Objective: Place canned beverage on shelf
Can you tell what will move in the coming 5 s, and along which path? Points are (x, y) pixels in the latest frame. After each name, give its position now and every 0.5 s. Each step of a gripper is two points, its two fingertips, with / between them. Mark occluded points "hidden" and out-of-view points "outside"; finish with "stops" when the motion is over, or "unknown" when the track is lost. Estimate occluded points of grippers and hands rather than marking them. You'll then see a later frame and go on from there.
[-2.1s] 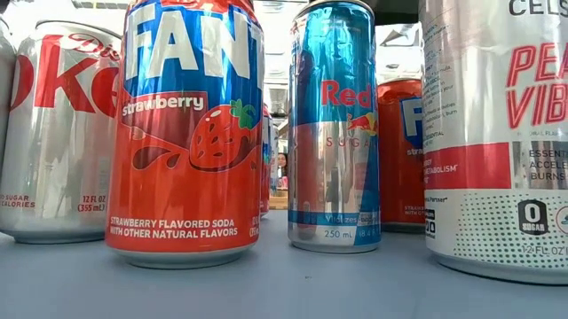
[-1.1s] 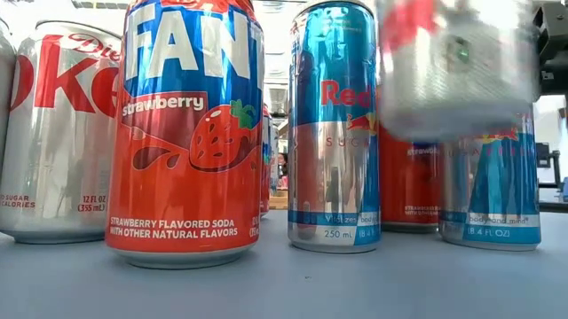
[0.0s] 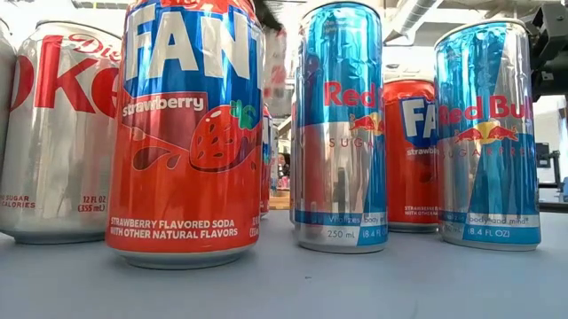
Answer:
white Celsius Peach Vibe can: (265, 60) (265, 105) (264, 122) (268, 141) (272, 150) (275, 155) stops
left gripper: (241, 28)/(280, 27) (240, 71)/(269, 65) (240, 90)/(265, 82) (246, 107)/(272, 102) (249, 115)/(275, 112) (252, 121)/(278, 120) (252, 121)/(277, 120) (250, 121)/(275, 121) (240, 117)/(264, 117) stops

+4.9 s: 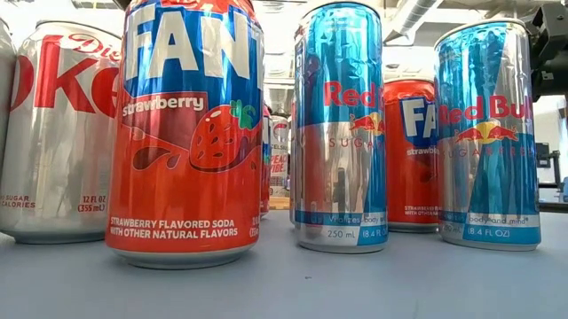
left gripper: (240, 117)/(264, 117) (240, 117)/(264, 117) (247, 122)/(272, 122) (235, 113)/(262, 113) (222, 102)/(254, 102) outside outside outside outside outside (311, 2)/(288, 31)
right gripper: (486, 102)/(510, 106) (486, 102)/(510, 106) (486, 102)/(510, 106) (486, 102)/(510, 106) (487, 99)/(511, 104) (488, 85)/(514, 90) outside (398, 7)/(444, 11) (397, 12)/(433, 10) (395, 20)/(415, 8) (394, 28)/(397, 7)

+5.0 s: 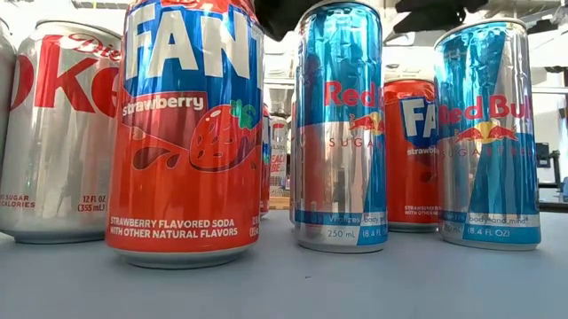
blue and silver Red Bull can: (342, 128) (342, 128) (342, 128) (349, 90) (328, 16) (243, 7) hidden hidden hidden hidden hidden
left gripper: (311, 2)/(288, 31) (359, 9)/(324, 46) (357, 16)/(328, 46) (353, 0)/(324, 13) outside outside outside (155, 58)/(186, 53) (158, 71)/(189, 66) (161, 84)/(192, 80) (164, 97)/(195, 93)
right gripper: (394, 28)/(397, 7) (382, 51)/(385, 37) (382, 51)/(385, 37) (382, 51)/(385, 37) (388, 66)/(390, 50) (388, 66)/(390, 50) (388, 66)/(390, 50) (390, 74)/(388, 63) (385, 79)/(385, 69) (381, 85)/(381, 74) (377, 90)/(378, 80)

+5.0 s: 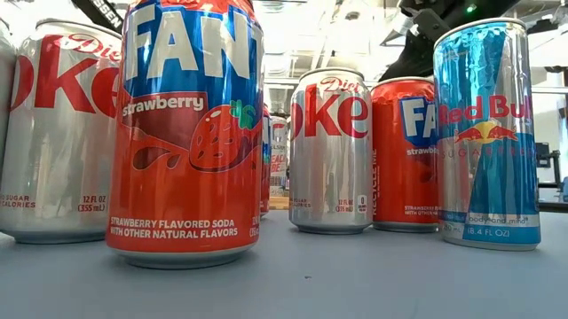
left gripper: (164, 97)/(195, 93) (164, 97)/(195, 93) (164, 97)/(195, 93) (164, 97)/(195, 93) (164, 97)/(195, 93) (164, 97)/(195, 93) (164, 97)/(195, 93) (162, 97)/(194, 93) (156, 97)/(191, 93) (152, 101)/(187, 97) (151, 102)/(186, 97)
right gripper: (377, 90)/(378, 80) (376, 91)/(377, 81) (375, 92)/(376, 82) (375, 92)/(376, 82) (375, 92)/(376, 82) (375, 92)/(376, 82) (375, 92)/(376, 82) (380, 94)/(379, 83) (390, 100)/(386, 88) stops

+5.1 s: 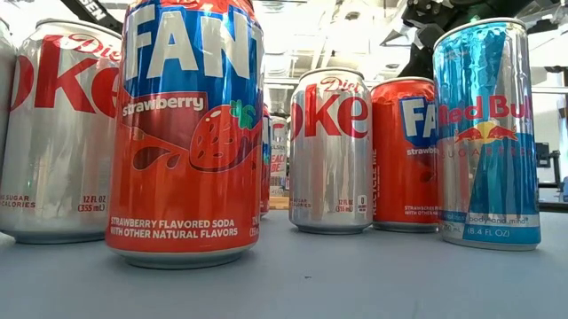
left gripper: (151, 102)/(186, 97) (151, 102)/(186, 97) (151, 71)/(186, 66) outside outside (146, 49)/(191, 49) (146, 52)/(191, 52) (144, 62)/(189, 62) (140, 71)/(184, 71) (134, 85)/(179, 85) (133, 92)/(177, 92)
right gripper: (392, 101)/(387, 89) (392, 101)/(387, 89) (387, 97)/(383, 86) (378, 95)/(376, 84) (376, 93)/(375, 83) (375, 92)/(375, 82) (375, 92)/(375, 82) (375, 92)/(375, 83) (376, 93)/(375, 83) (379, 95)/(377, 85) (380, 96)/(378, 85)

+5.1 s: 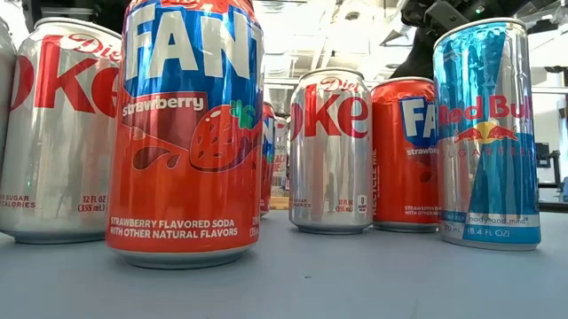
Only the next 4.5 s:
left gripper: (133, 93)/(177, 93) (133, 89)/(177, 89) (135, 74)/(180, 74) (139, 60)/(184, 60) (149, 58)/(192, 58) (173, 66)/(213, 66) (190, 84)/(230, 84) (195, 97)/(235, 97) (187, 99)/(227, 99) (169, 93)/(209, 93)

